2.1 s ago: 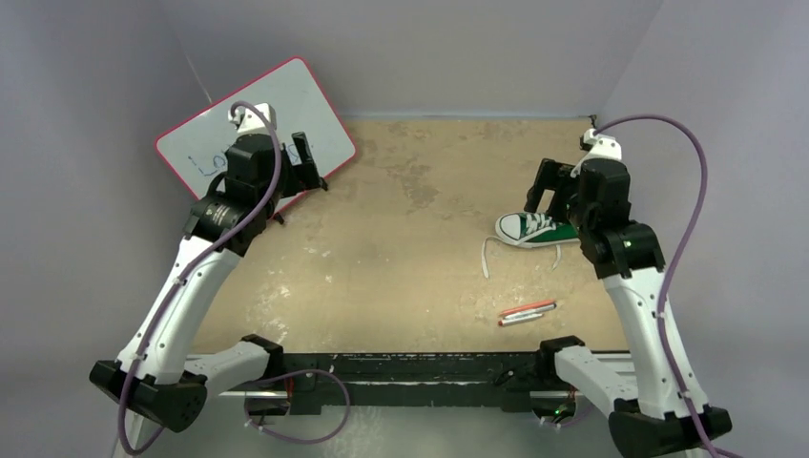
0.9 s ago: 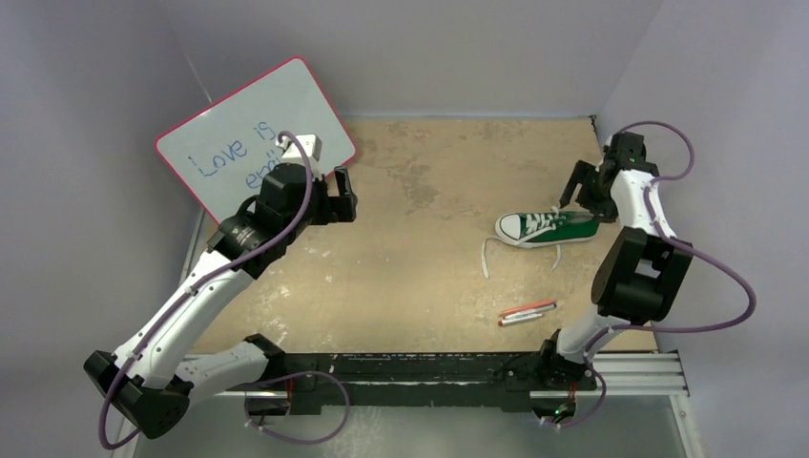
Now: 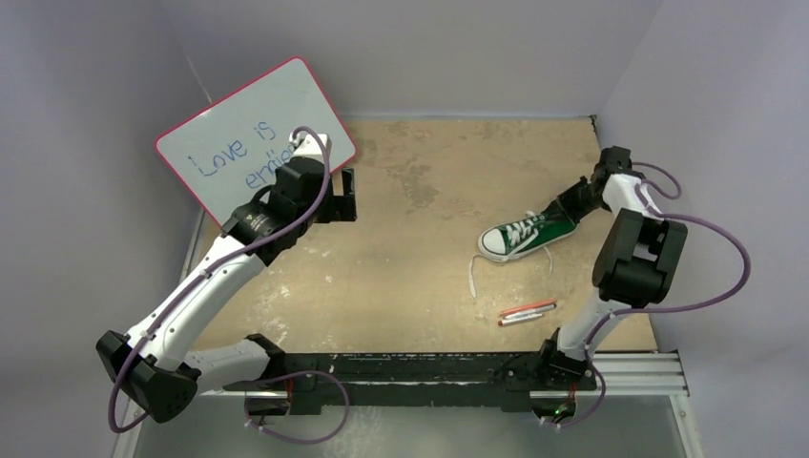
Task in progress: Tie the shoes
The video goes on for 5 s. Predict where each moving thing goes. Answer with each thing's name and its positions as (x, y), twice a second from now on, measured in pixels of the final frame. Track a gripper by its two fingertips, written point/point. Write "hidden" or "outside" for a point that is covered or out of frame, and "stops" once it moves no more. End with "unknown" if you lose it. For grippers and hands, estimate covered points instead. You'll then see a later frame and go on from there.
green sneaker with white laces: (527, 235) (514, 235) (514, 235) (514, 235) (508, 230) (490, 188) (463, 143) (422, 180) (432, 135) (433, 131) (453, 147)
robot's left gripper: (311, 199)/(353, 201) (300, 195)/(343, 195) (298, 189)/(343, 187) (294, 186)/(339, 186) (298, 186)/(343, 189) (299, 182)/(344, 185) (294, 180)/(340, 181) (314, 203)/(357, 207) (367, 187)/(400, 194) (406, 185)/(426, 196) (431, 181)/(432, 181)
robot's right gripper: (543, 213)/(544, 215) (477, 202)/(477, 202) (538, 187)/(560, 189) (543, 210)/(561, 203) (539, 216)/(552, 207) (520, 206)/(520, 206) (513, 143)/(513, 143) (457, 226)/(457, 226) (455, 178)/(455, 178) (452, 179)/(452, 179) (507, 174)/(507, 174)

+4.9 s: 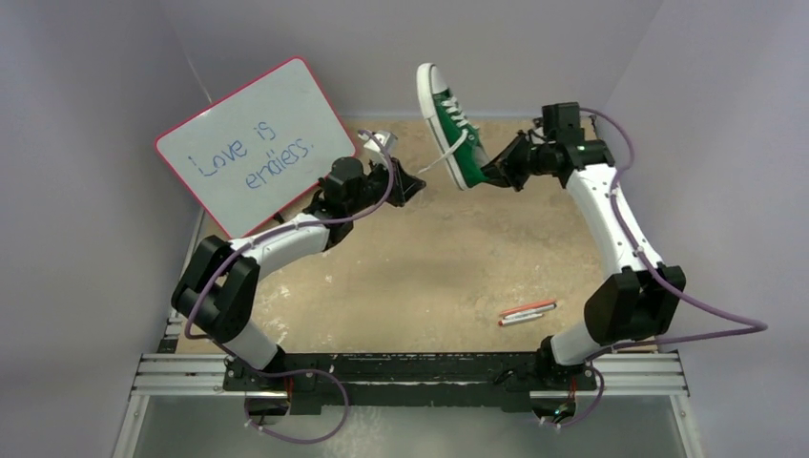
green sneaker with white laces: (453, 128) (453, 198) (411, 252) (408, 252) (407, 251) (427, 238) stops
robot's left gripper: (424, 182)/(425, 183) (420, 221)/(421, 221) (373, 239)/(374, 239) (351, 272)/(353, 273) (345, 283)/(346, 284) (361, 274)/(363, 274) (335, 270)/(362, 272) (347, 235)/(379, 236) (366, 223)/(388, 230) (373, 241)/(393, 251) (386, 242)/(399, 249)
robot's right gripper: (476, 175)/(476, 175) (483, 233)/(483, 233) (435, 250)/(451, 259) (430, 246)/(442, 240) (435, 257)/(437, 255) (441, 259)/(442, 259) (440, 241)/(458, 243) (468, 225)/(486, 222) (486, 239)/(505, 232) (497, 236)/(518, 230) (503, 195)/(529, 190)

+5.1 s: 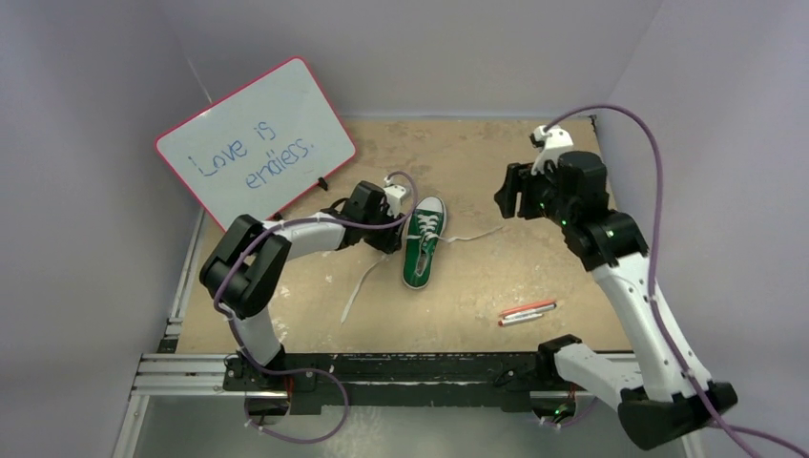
robot's left gripper: (389, 240)/(400, 247) (397, 245)/(399, 245) (392, 250)/(398, 253) (395, 247)/(396, 247) (399, 253)/(400, 253) (399, 249)/(399, 250) (401, 250)/(401, 250) (411, 237)/(412, 237) (427, 228)/(428, 229) (438, 227)/(439, 228) (442, 237)/(443, 238)
robot's right gripper: (497, 194)/(523, 190) (485, 228)/(500, 231) (478, 229)/(494, 235) (473, 214)/(488, 207) (455, 243)/(460, 232) (446, 242)/(451, 231) (442, 239)/(442, 239) (443, 234)/(443, 234) stops

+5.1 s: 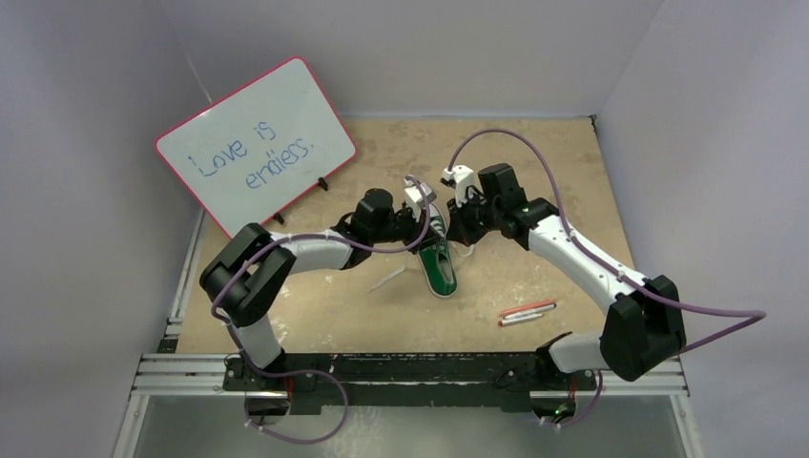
robot's left gripper: (443, 238)/(444, 239) (446, 237)/(447, 239) (450, 229)/(454, 233) (454, 231)/(454, 232) (448, 236)/(448, 237) (447, 239)/(447, 239) (447, 237)/(447, 238) (447, 237)/(447, 237) (444, 232)/(444, 233) (441, 246)/(441, 246) (432, 253)/(433, 253)
robot's right gripper: (448, 235)/(448, 235) (447, 234)/(447, 234) (447, 234)/(447, 234) (447, 234)/(447, 234) (482, 227)/(497, 228) (478, 234)/(491, 239) (466, 247)/(475, 251) (466, 256)/(470, 257) (470, 201)/(470, 201) (406, 203)/(406, 203) (403, 210)/(416, 216)

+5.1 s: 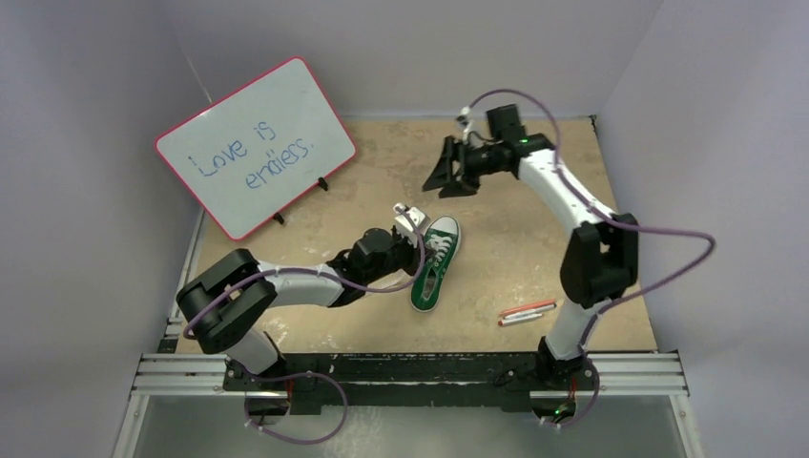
robot's left gripper: (435, 250)/(436, 250) (451, 244)/(451, 245) stops
robot's right gripper: (425, 189)/(438, 195) (461, 250)/(472, 253) (437, 263)/(444, 264) (436, 260)/(442, 261) (436, 258)/(439, 259) (437, 255)/(440, 257) (434, 255)/(434, 256) (457, 258)/(457, 258) (487, 253)/(511, 254) (447, 269)/(460, 266) (490, 237)/(491, 237)

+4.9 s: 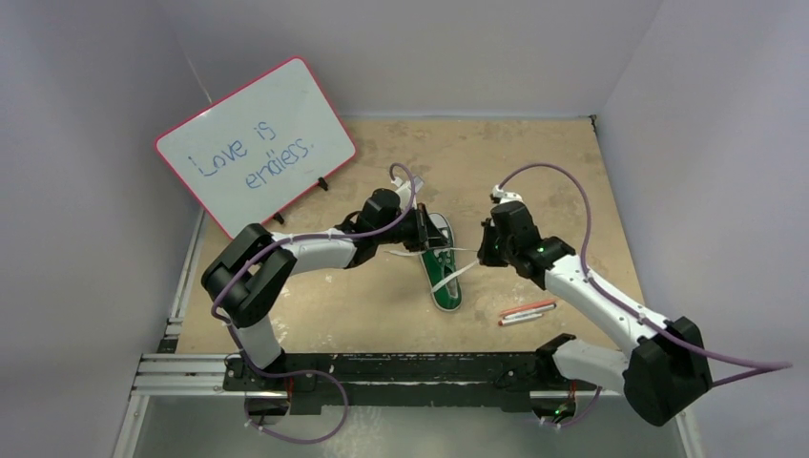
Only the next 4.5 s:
robot's right gripper: (480, 253)/(480, 253) (491, 230)/(510, 231) (472, 288)/(486, 288) (475, 289)/(480, 289) (480, 245)/(480, 245) (451, 211)/(451, 211) (441, 223)/(441, 223) (441, 240)/(441, 240) (438, 251)/(438, 251) (434, 252)/(434, 252)

